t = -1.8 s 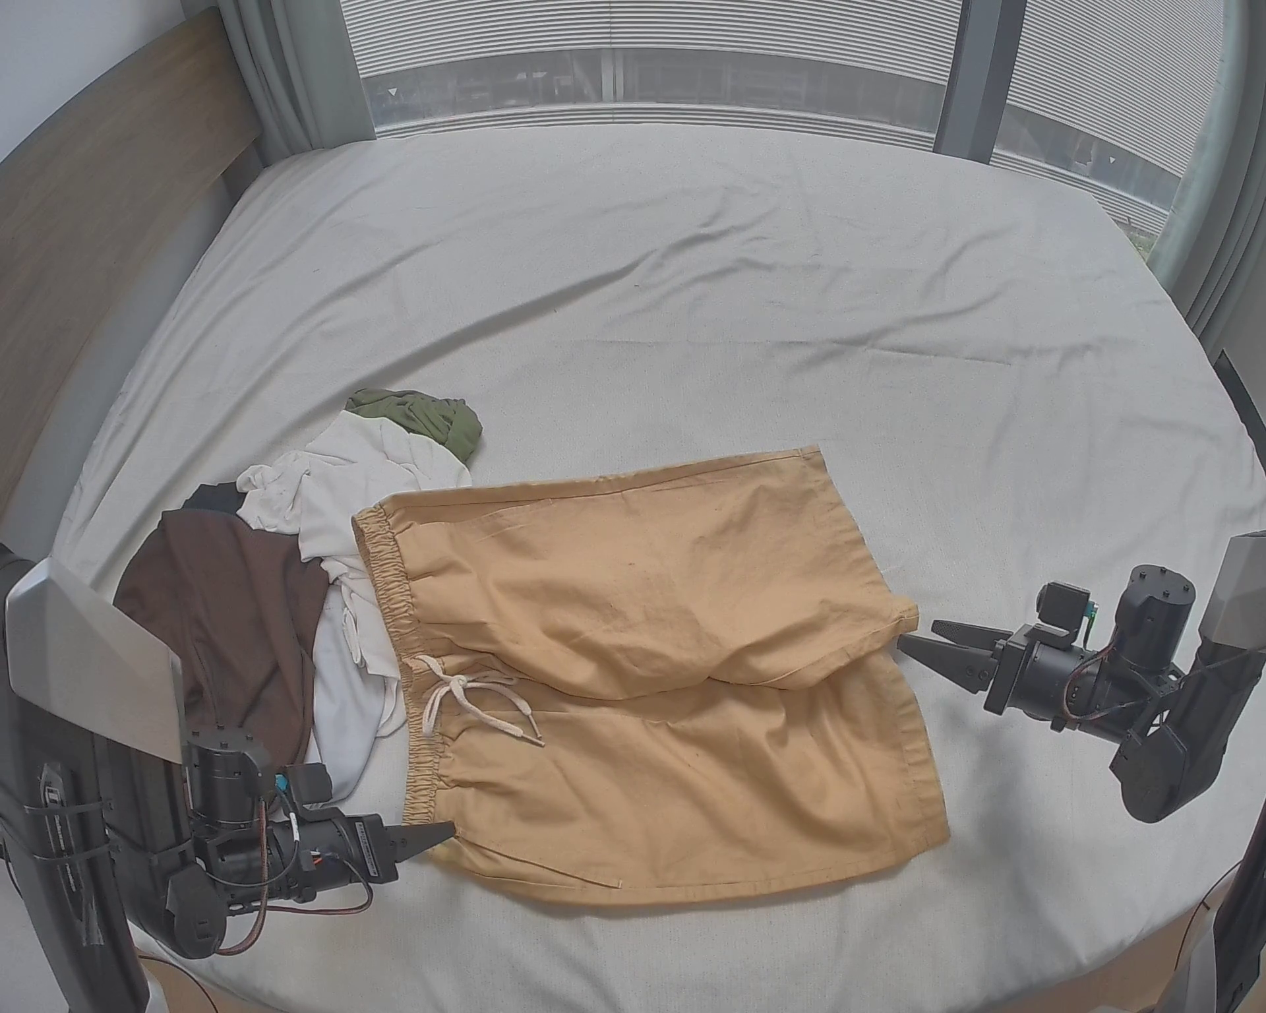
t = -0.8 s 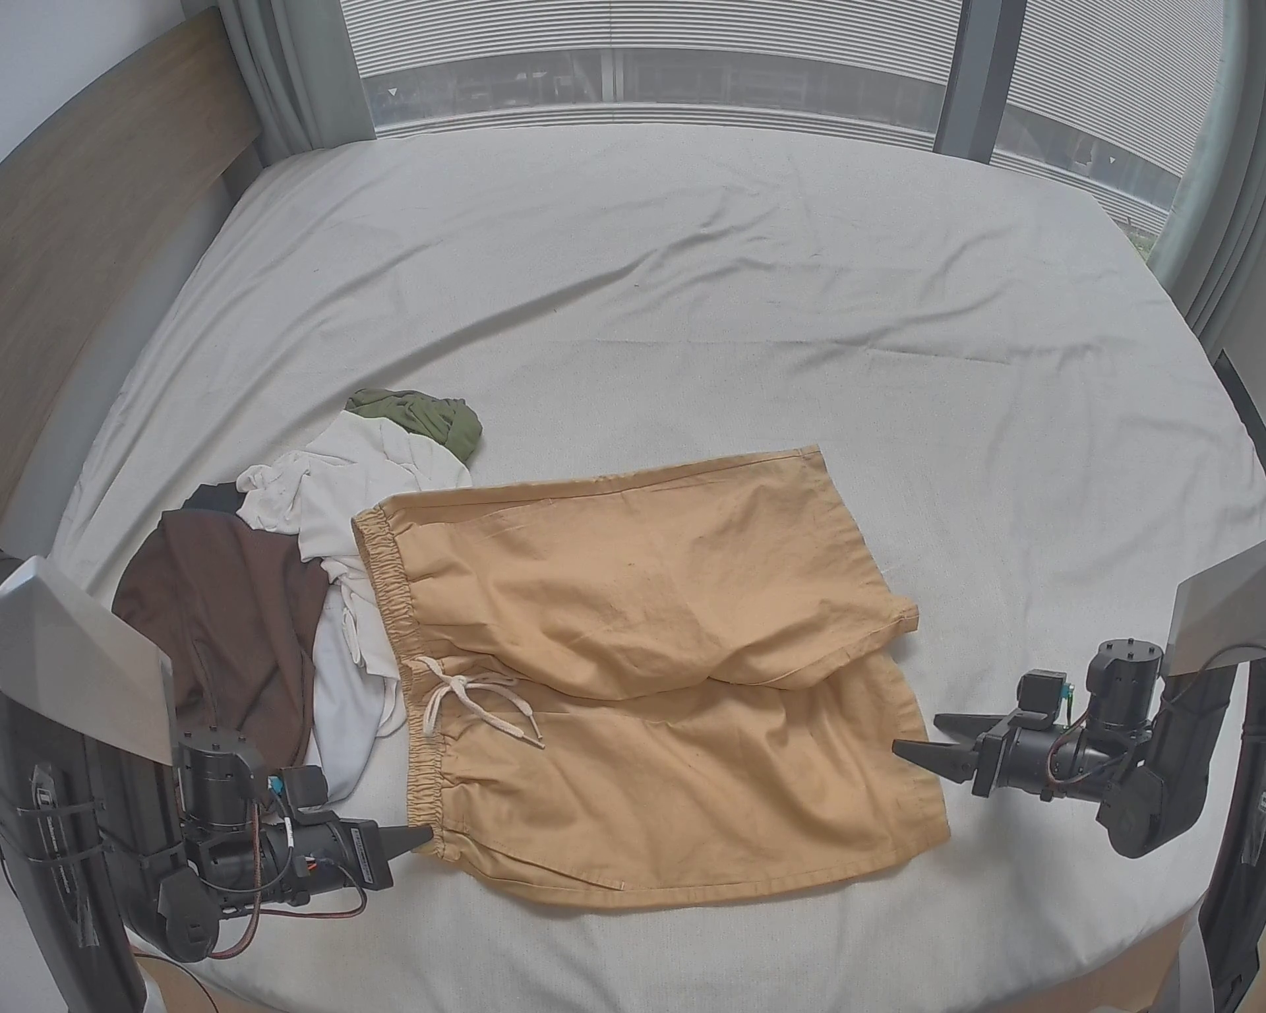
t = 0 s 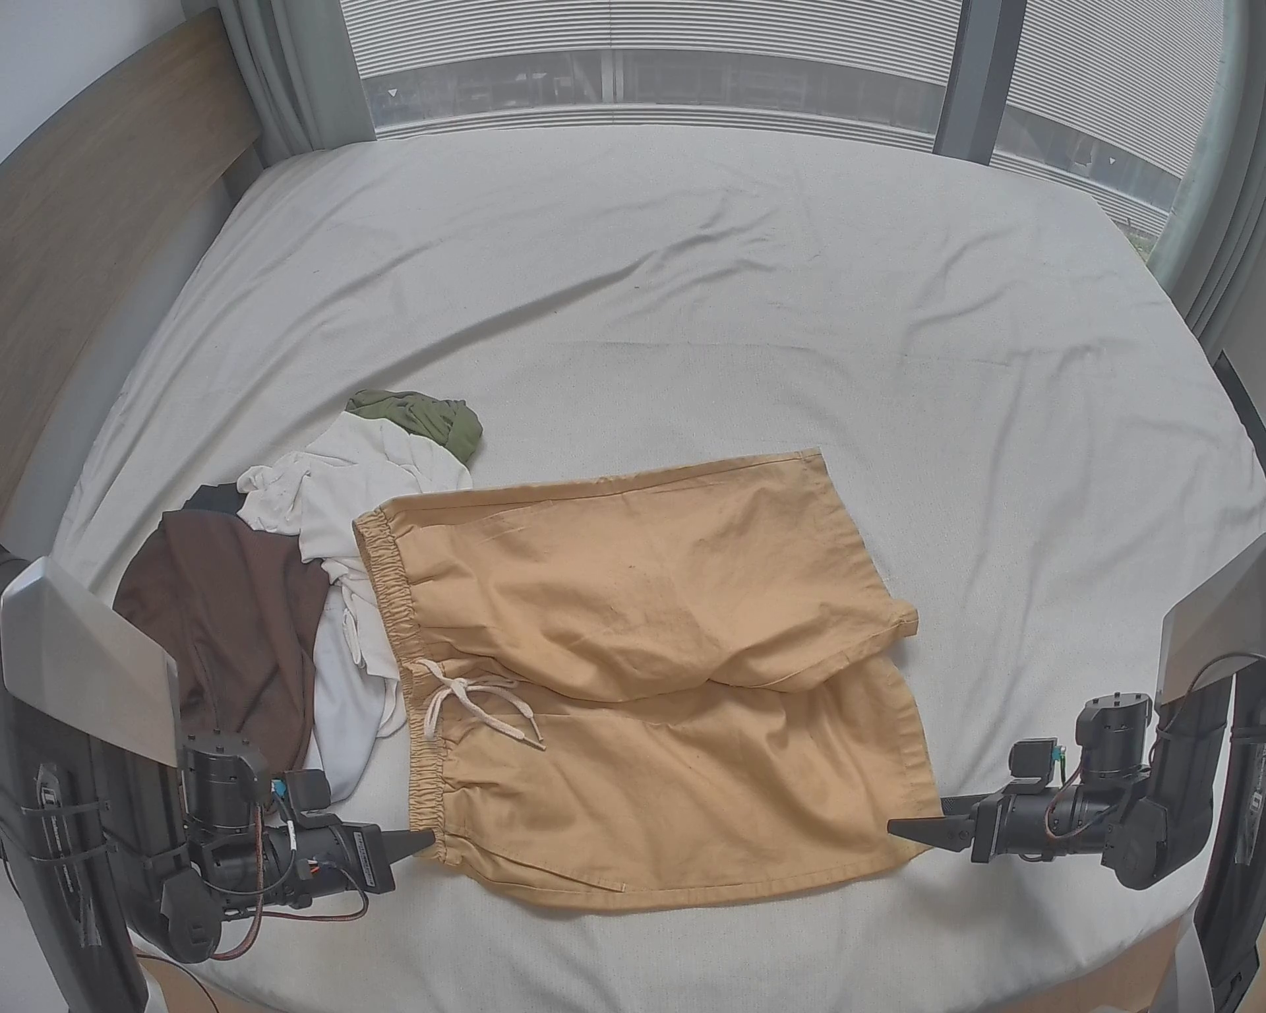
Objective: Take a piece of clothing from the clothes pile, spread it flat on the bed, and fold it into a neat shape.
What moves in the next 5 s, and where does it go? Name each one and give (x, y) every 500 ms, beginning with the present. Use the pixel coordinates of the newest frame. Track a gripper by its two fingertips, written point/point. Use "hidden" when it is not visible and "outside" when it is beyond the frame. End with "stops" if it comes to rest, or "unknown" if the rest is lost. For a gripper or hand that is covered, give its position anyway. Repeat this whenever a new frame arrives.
tan drawstring shorts: (651, 683) (651, 683) (651, 683) (651, 683) (651, 686) (651, 689) (651, 684) (651, 669) (650, 645) (649, 621) (646, 604)
robot's left gripper: (427, 837)/(432, 837) (427, 837)/(432, 838) (428, 838)/(432, 838) (428, 838)/(432, 838) (422, 842)/(426, 843) (415, 851)/(419, 852) (411, 806)/(414, 808) (398, 729)/(401, 729) (375, 643)/(378, 643) (361, 623)/(364, 623) (359, 619)/(362, 619)
robot's right gripper: (891, 833)/(933, 814) (893, 840)/(932, 823) (891, 849)/(930, 830) (911, 832)/(914, 830) (913, 858)/(916, 857) (923, 882)/(926, 880) (930, 843)/(932, 841) (943, 719)/(945, 717) (953, 658)/(954, 657) (971, 621)/(972, 619) (971, 594)/(972, 591)

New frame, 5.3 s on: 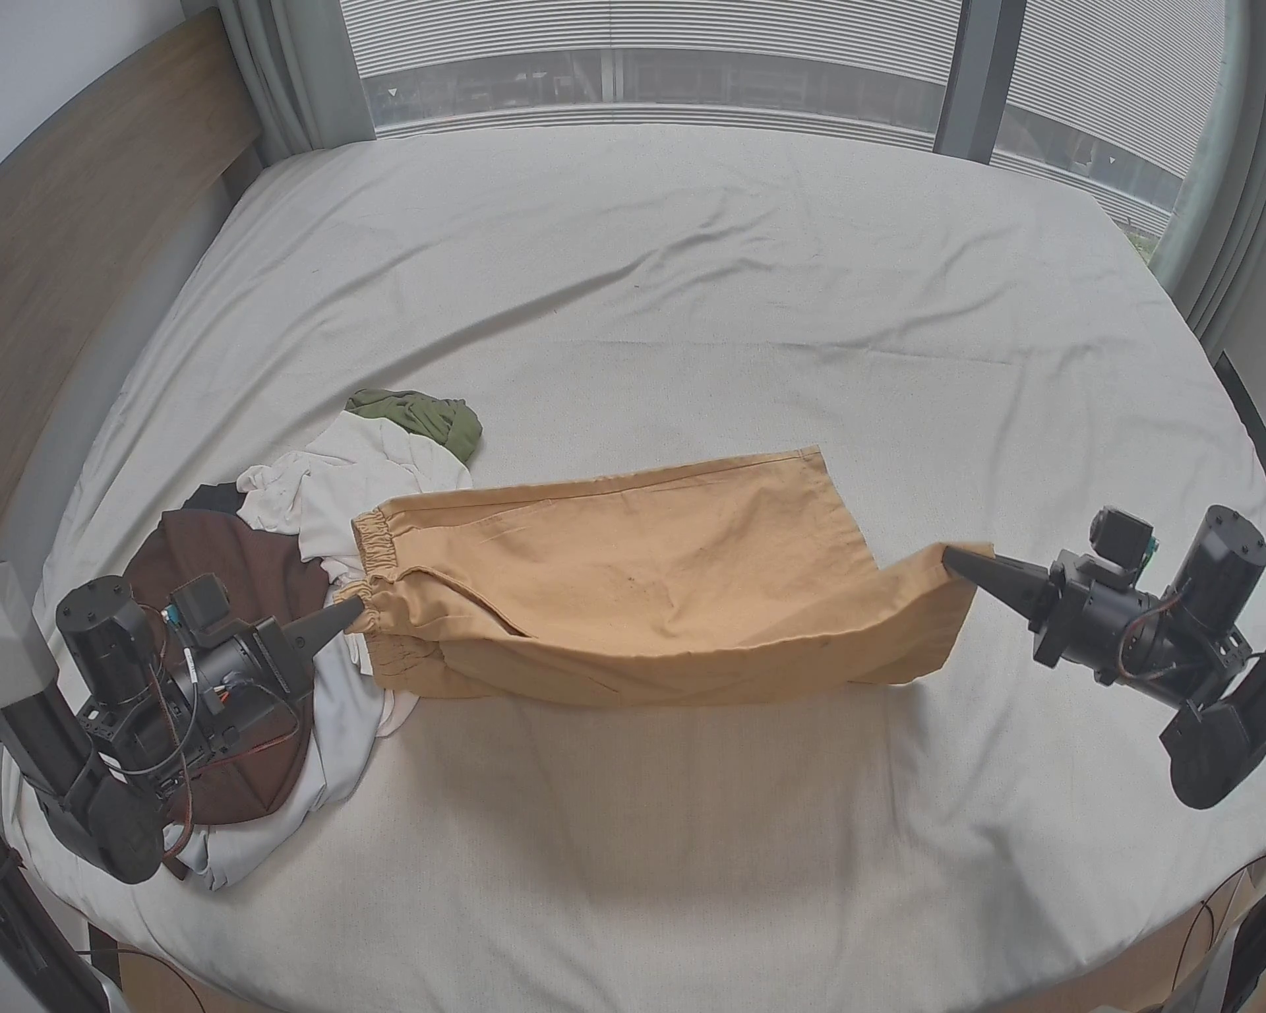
tan drawstring shorts: (645, 594) (645, 586) (645, 577) (642, 560) (642, 552) (644, 555) (642, 559) (637, 564) stops
robot's left gripper: (353, 601)/(356, 600) (351, 583)/(355, 581) (345, 570)/(348, 568) (335, 544)/(338, 542) (347, 544)/(350, 541) (357, 543)/(361, 541) (321, 540)/(370, 494) (328, 534)/(377, 488) (357, 550)/(408, 508) (373, 583)/(432, 554) (373, 585)/(432, 558)
robot's right gripper: (946, 540)/(947, 538) (907, 481)/(909, 481) (882, 432)/(883, 433) (854, 402)/(856, 403) (841, 399)/(843, 400) (843, 408)/(845, 409) (824, 379)/(865, 395) (855, 448)/(894, 464) (863, 554)/(904, 562) (858, 603)/(902, 611) (848, 630)/(897, 637)

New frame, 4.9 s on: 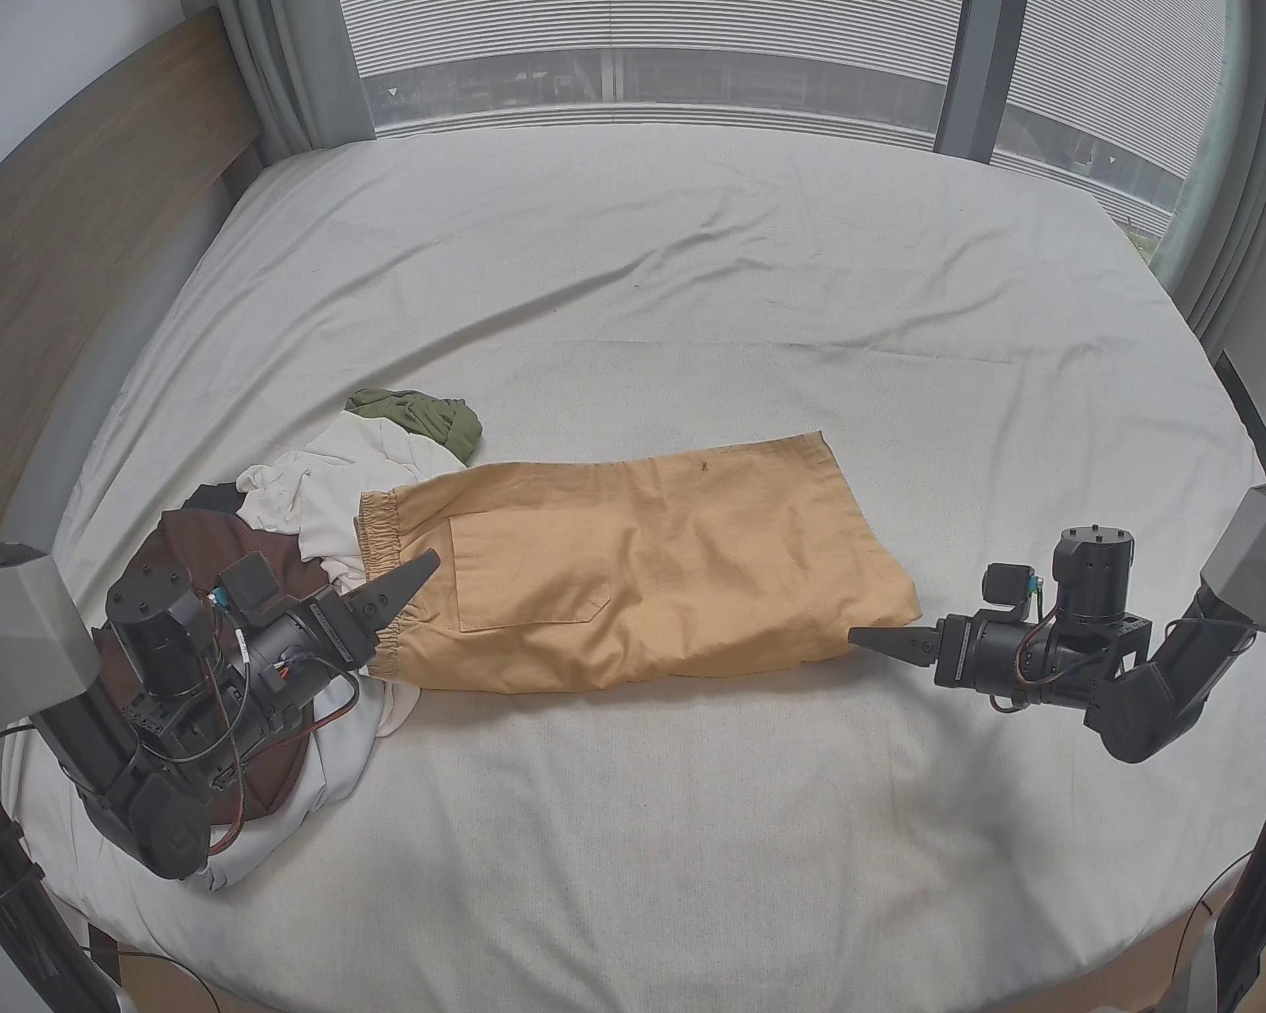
tan drawstring shorts: (633, 568) (633, 568) (633, 568) (633, 569) (634, 574) (645, 601) (675, 647) (707, 675) (739, 703) (747, 709) (748, 710)
robot's left gripper: (373, 585)/(432, 558) (372, 585)/(431, 557) (370, 583)/(429, 556) (370, 584)/(429, 556) (370, 585)/(429, 557) (368, 580)/(427, 553) (368, 580)/(426, 552) (372, 583)/(430, 555) (390, 617)/(450, 594) (404, 645)/(466, 626) (413, 663)/(476, 645)
robot's right gripper: (851, 632)/(899, 637) (825, 622)/(878, 627) (802, 597)/(854, 608) (812, 609)/(838, 614) (816, 623)/(819, 623) (835, 672)/(838, 672) (874, 746)/(878, 745) (932, 778)/(936, 778) (951, 790)/(955, 789) (943, 755)/(1006, 745) (955, 682)/(1015, 671)

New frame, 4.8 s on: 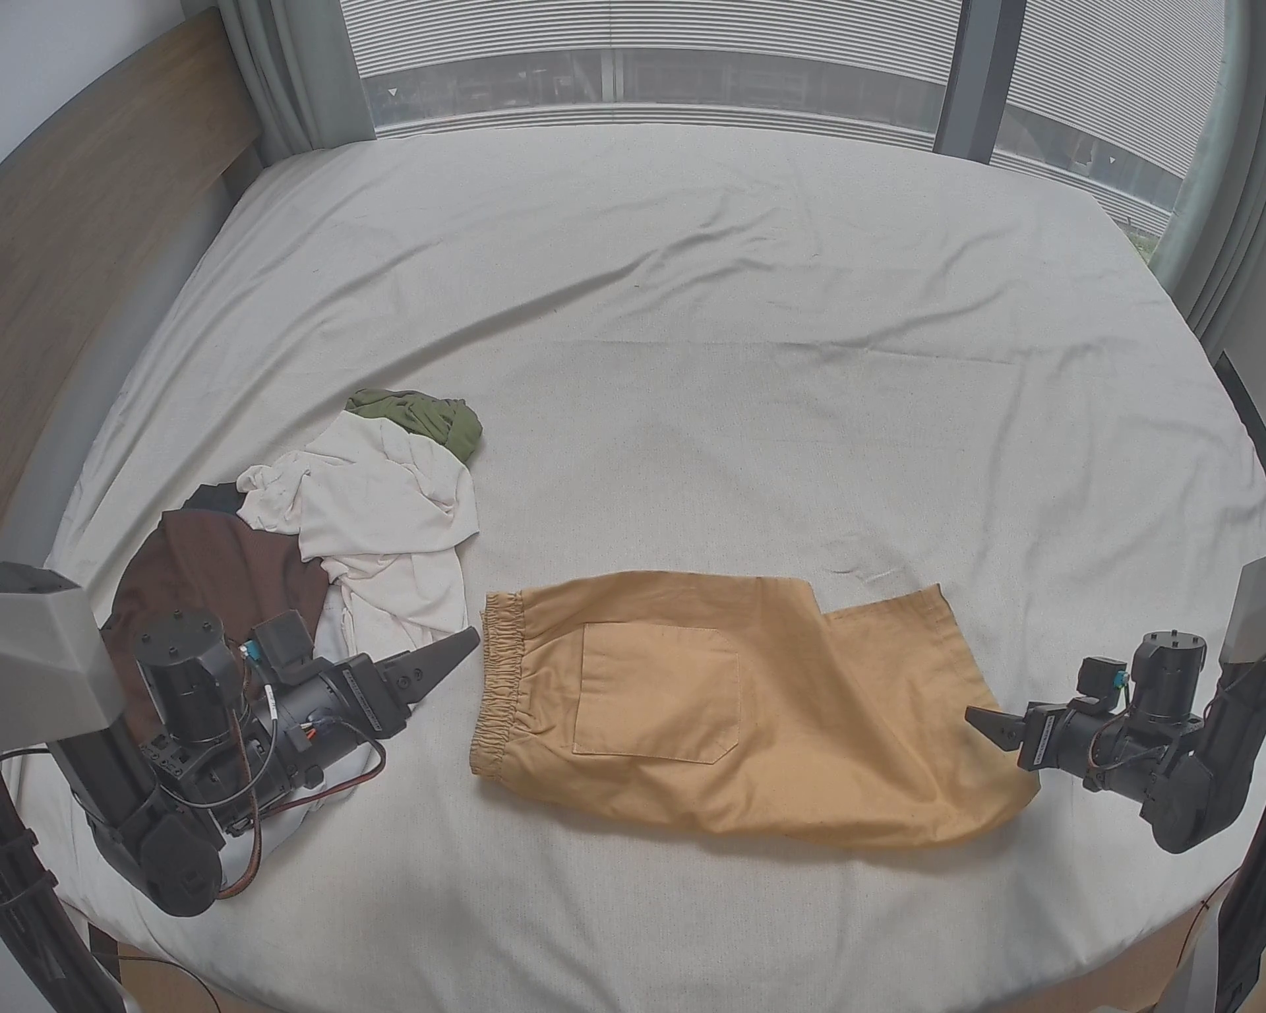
tan drawstring shorts: (748, 710) (748, 710) (748, 710) (748, 710) (748, 710) (748, 710) (728, 710) (696, 710) (699, 712) (720, 710) (750, 706)
robot's left gripper: (410, 656)/(473, 637) (418, 681)/(482, 664) (451, 723)/(517, 708) (478, 752)/(546, 739) (507, 738)/(570, 713) (518, 717)/(565, 692) (499, 693)/(509, 687) (444, 696)/(454, 689) (464, 690)/(475, 684) (537, 680)/(550, 677) (603, 665)/(617, 663)
robot's right gripper: (970, 707)/(1030, 702) (911, 673)/(973, 650) (891, 677)/(950, 647) (891, 674)/(950, 644) (890, 678)/(949, 647) (887, 682)/(947, 651) (885, 694)/(944, 663) (878, 704)/(938, 672) (865, 709)/(925, 675) (875, 664)/(932, 636) (891, 614)/(945, 591)

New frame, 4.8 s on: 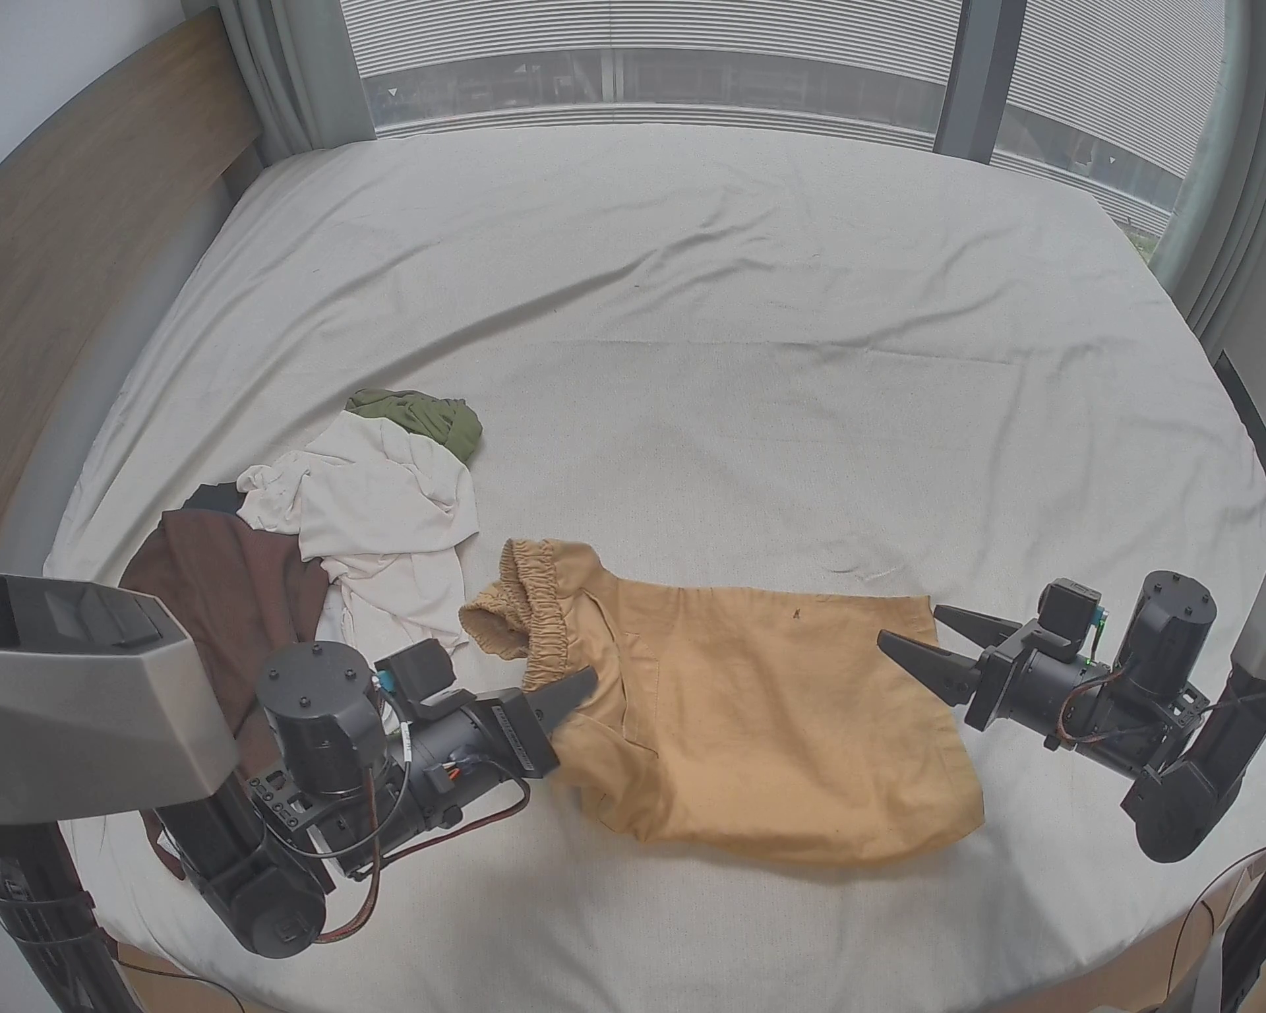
tan drawstring shorts: (738, 706) (769, 706) (798, 706) (819, 709) (827, 717) (827, 728) stops
robot's left gripper: (583, 674)/(597, 672) (658, 665)/(673, 663) (751, 674)/(767, 673) (836, 677)/(853, 676) (823, 683)/(898, 682) (787, 682)/(896, 680) (519, 589)/(602, 572) (395, 595)/(471, 605) (395, 673)/(479, 714) (411, 720)/(494, 772) (416, 733)/(499, 785)
robot's right gripper: (885, 629)/(940, 605) (906, 567)/(955, 555) (941, 494)/(984, 496) (967, 455)/(1008, 464) (967, 457)/(1008, 465) (964, 481)/(1005, 487) (937, 537)/(980, 537) (923, 577)/(970, 573) (934, 669)/(992, 649) (933, 767)/(992, 747) (905, 807)/(960, 801)

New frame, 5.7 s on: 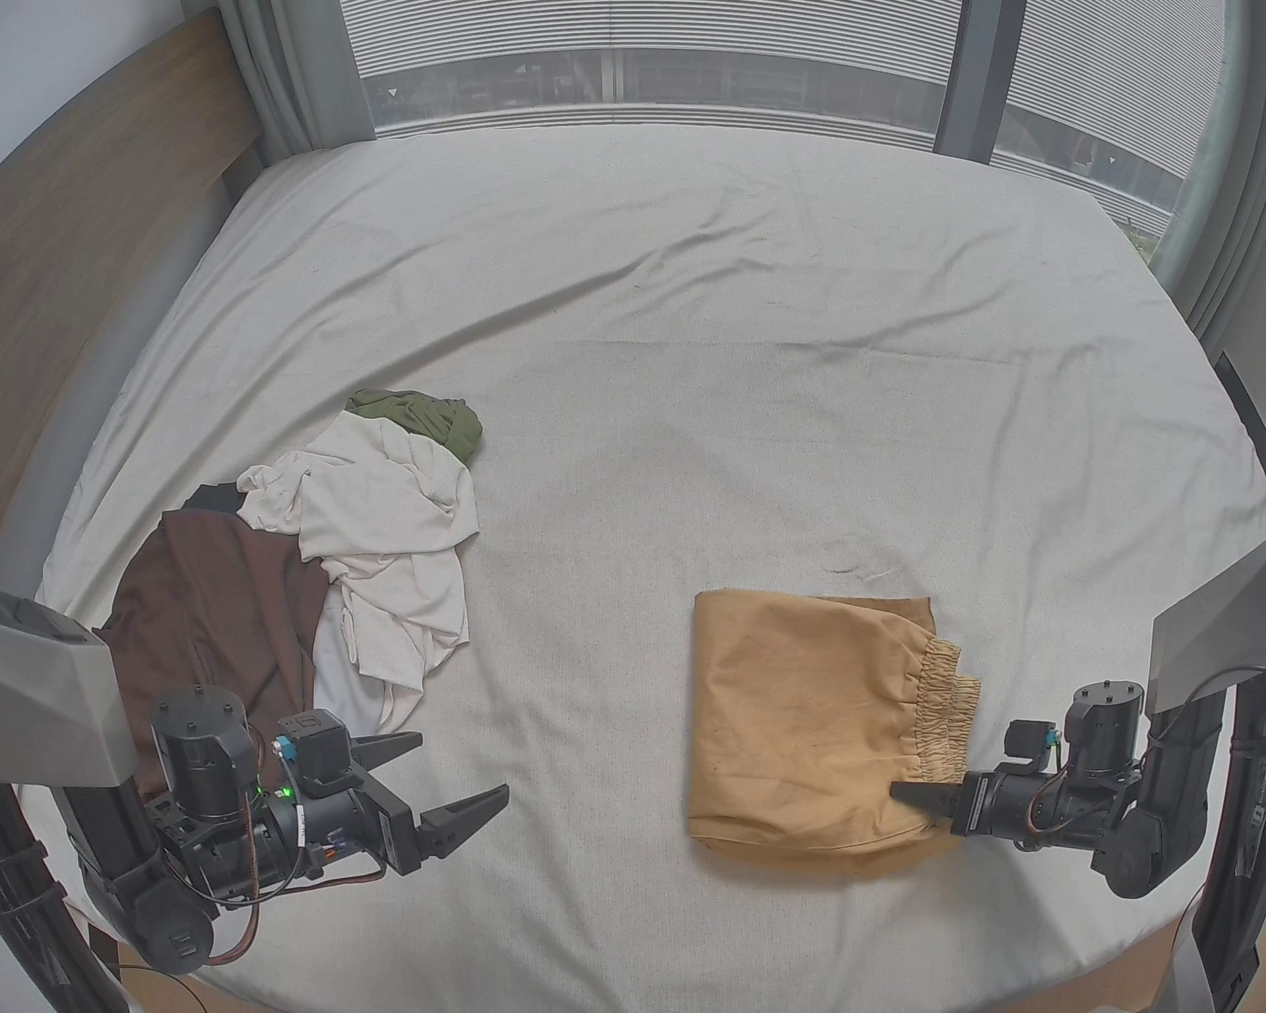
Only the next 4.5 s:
tan drawstring shorts: (827, 728) (816, 723) (769, 700) (735, 671) (695, 597) (653, 486) (649, 467) (670, 513) (678, 528) (678, 528)
robot's right gripper: (898, 786)/(922, 785) (884, 757)/(893, 759) (817, 705)/(822, 703) (782, 669)/(788, 667) (726, 565)/(735, 569) (676, 404)/(687, 414) (685, 465)/(695, 472) (741, 533)/(751, 539) (739, 540)/(771, 555) (769, 590)/(817, 600)

